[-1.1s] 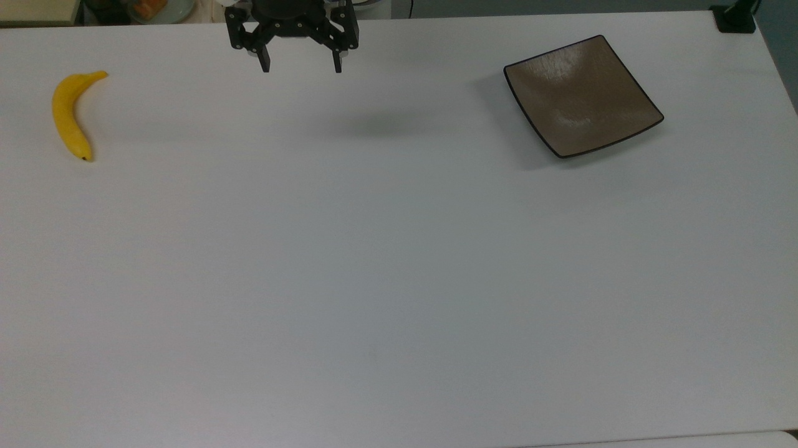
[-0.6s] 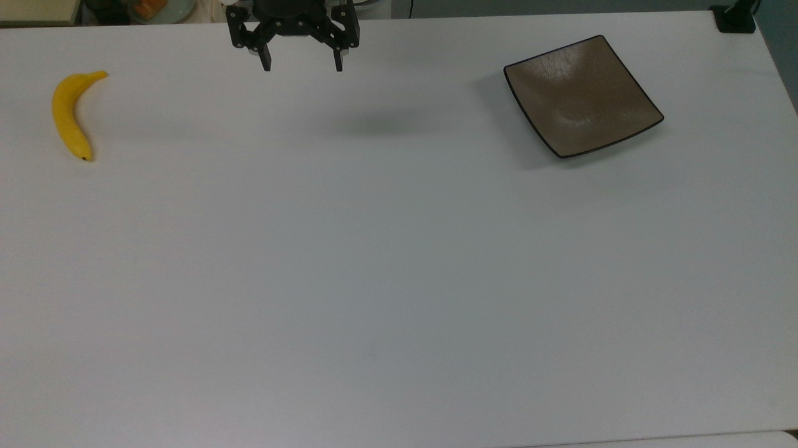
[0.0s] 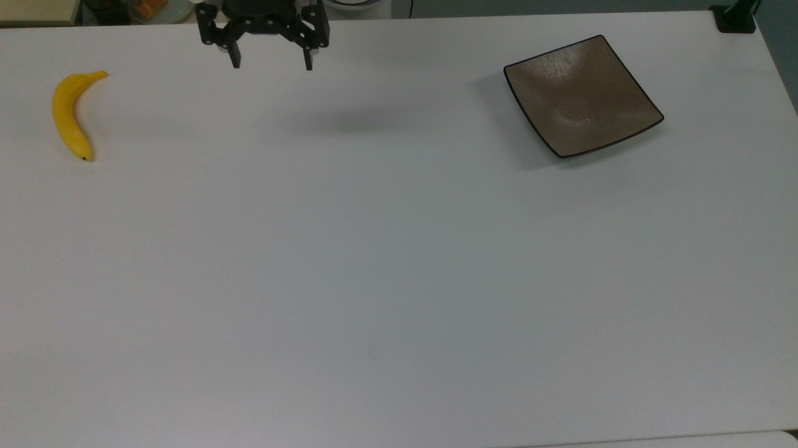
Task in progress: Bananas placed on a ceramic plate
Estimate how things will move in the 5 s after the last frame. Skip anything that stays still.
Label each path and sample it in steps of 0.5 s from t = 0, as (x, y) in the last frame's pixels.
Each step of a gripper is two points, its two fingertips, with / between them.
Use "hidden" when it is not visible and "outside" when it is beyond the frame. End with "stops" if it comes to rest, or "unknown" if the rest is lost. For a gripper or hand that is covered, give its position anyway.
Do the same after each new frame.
yellow banana: (71, 112) (71, 112) (71, 112) (71, 112) (71, 112) (71, 112) (78, 116) (127, 126) (239, 133) (387, 142) (496, 122)
gripper: (241, 68)/(306, 68) (153, 89)/(215, 93) (80, 75)/(141, 77) (60, 88)/(117, 89) (52, 104)/(106, 104) (66, 117)/(108, 116) (80, 123)/(98, 123) (131, 139)/(148, 139) (228, 139)/(245, 139) (376, 146)/(395, 145) (481, 121)/(501, 118)

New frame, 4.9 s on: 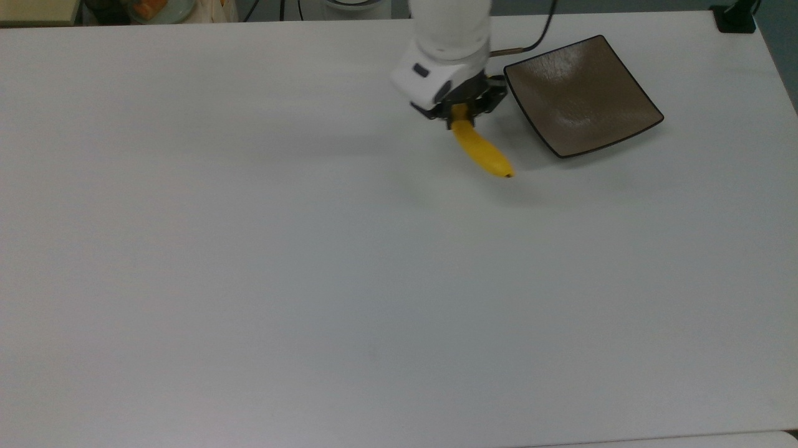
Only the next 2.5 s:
yellow banana: (474, 129) (556, 102) (577, 101) stops
gripper: (458, 129)/(477, 126) (535, 97)/(554, 93) (542, 86)/(587, 76) (516, 89)/(571, 78) (398, 75)/(457, 71) (312, 78)/(375, 84)

